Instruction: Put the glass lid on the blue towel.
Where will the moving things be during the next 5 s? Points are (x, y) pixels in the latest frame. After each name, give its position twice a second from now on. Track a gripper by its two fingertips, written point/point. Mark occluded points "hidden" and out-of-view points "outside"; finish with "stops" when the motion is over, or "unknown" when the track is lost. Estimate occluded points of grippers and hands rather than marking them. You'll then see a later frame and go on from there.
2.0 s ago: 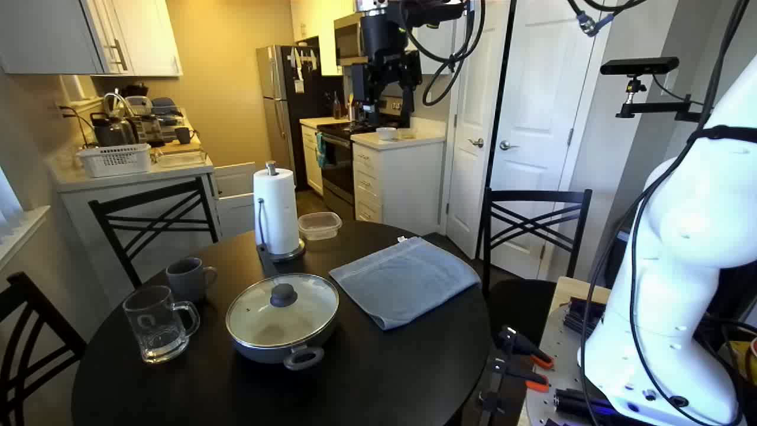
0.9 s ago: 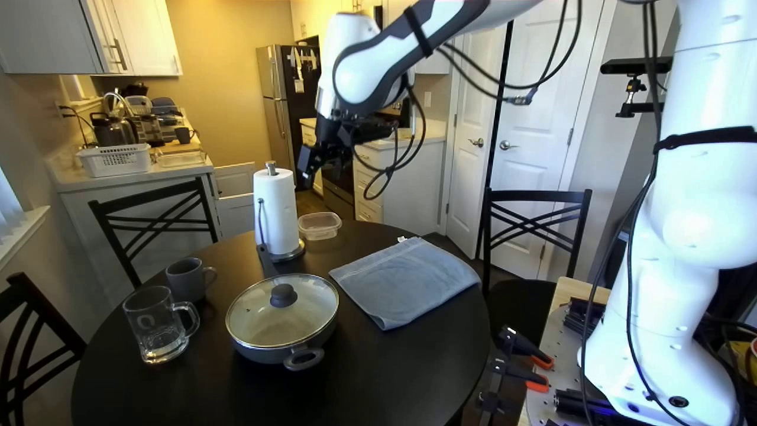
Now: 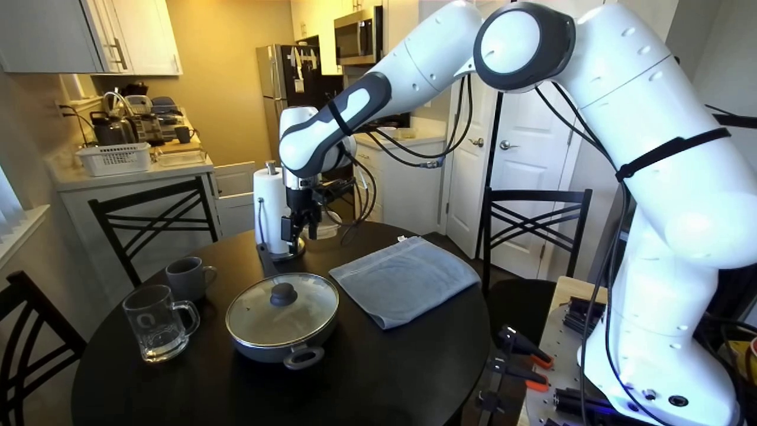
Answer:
gripper: (313, 240)/(295, 253) (311, 242)/(294, 257) (295, 274)/(280, 297) (286, 271)/(270, 295) (292, 275)/(277, 298) (286, 279)/(271, 299) (277, 286)/(269, 296) (285, 282)/(271, 300) (290, 273)/(272, 294) (293, 276)/(275, 295) (292, 282)/(278, 297)

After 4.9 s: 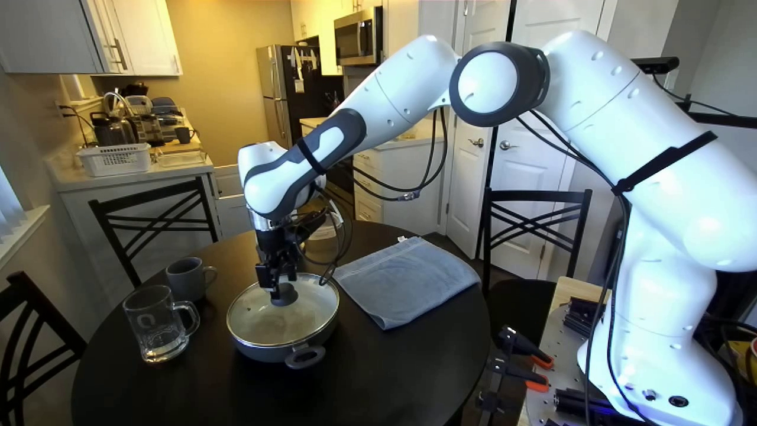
glass lid: (283, 308) (283, 308) (283, 308) (283, 308) (282, 306) (279, 299) (290, 292) (318, 286) (350, 280) (380, 275) (392, 278)
gripper: (293, 280)/(277, 297) (291, 285)/(280, 296) (293, 283)/(279, 298) (292, 287)/(281, 299) (292, 288)/(281, 299) (284, 277)/(273, 288) (297, 278)/(285, 288) (324, 264)/(312, 272) (357, 267)/(345, 273) (390, 260)/(377, 265) (407, 262)/(392, 268)

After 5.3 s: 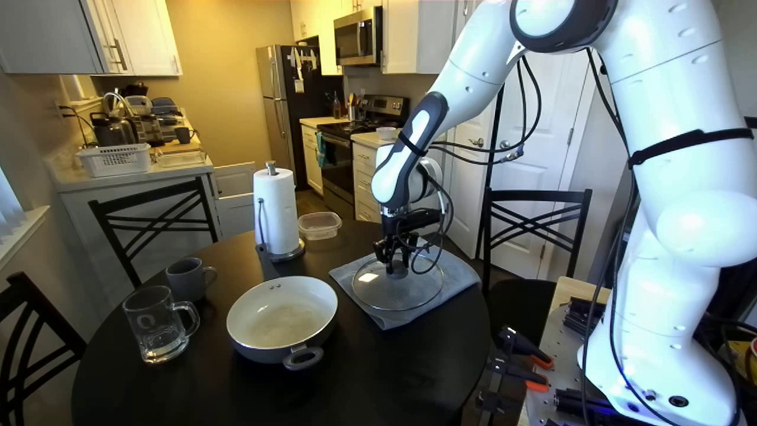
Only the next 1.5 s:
gripper: (405, 267)/(391, 273) (401, 270)/(387, 276) (402, 263)/(381, 271) (391, 257)/(367, 266)

